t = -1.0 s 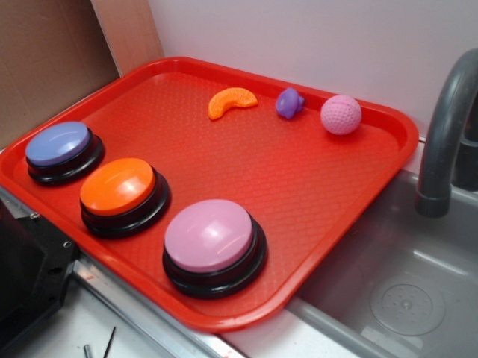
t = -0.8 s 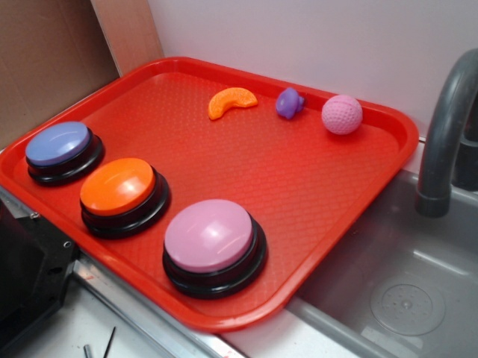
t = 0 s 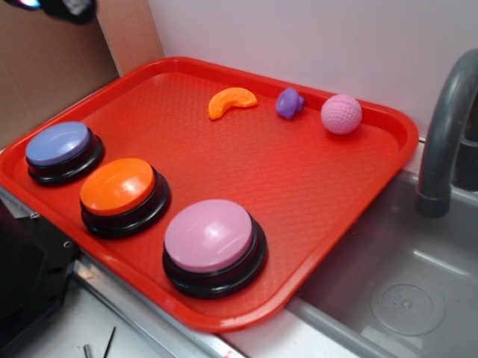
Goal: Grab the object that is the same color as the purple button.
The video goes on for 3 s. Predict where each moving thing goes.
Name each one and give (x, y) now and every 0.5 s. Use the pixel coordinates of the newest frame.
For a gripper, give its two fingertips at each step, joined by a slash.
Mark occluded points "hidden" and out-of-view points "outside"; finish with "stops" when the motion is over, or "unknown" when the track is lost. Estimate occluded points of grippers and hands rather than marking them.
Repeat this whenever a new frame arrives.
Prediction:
small purple toy: (290, 104) (290, 104) (290, 104) (290, 104) (289, 104) (285, 102) (267, 94)
robot's right gripper: (46, 4)/(86, 13) (153, 39)/(200, 46) (217, 73)/(266, 84) (247, 86)/(294, 100) (262, 96)/(307, 110) (276, 102)/(310, 112) (270, 102)/(301, 111)

